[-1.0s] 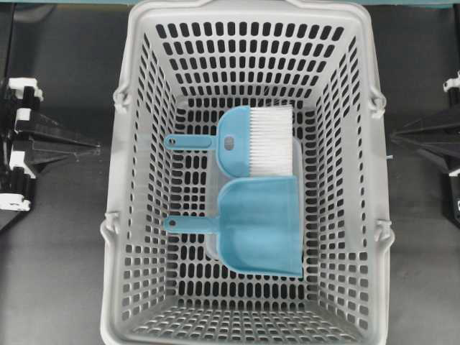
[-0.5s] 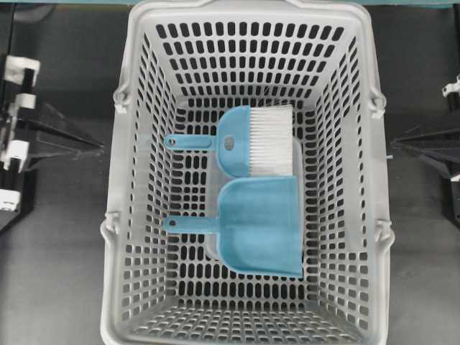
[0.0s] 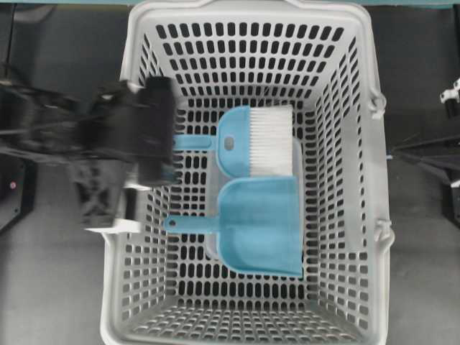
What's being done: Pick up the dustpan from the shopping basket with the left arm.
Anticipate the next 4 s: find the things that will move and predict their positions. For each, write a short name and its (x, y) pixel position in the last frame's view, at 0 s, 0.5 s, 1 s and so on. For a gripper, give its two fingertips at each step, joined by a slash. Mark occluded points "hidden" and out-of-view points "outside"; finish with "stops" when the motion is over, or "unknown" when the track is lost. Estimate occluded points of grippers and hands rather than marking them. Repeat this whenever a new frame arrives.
blue dustpan: (250, 226) (250, 226) (250, 226) (248, 226) (262, 220) (275, 162) (277, 150) stops
robot's left gripper: (196, 177)/(196, 182) (231, 187)/(228, 226) (232, 199)/(226, 251) (220, 207)/(219, 246) (233, 212)/(232, 232) (235, 152)/(235, 177) (235, 147)/(234, 172) stops
robot's right gripper: (414, 160)/(412, 148) (414, 164)/(412, 152) (412, 170)/(410, 158) (409, 172)/(408, 160) stops

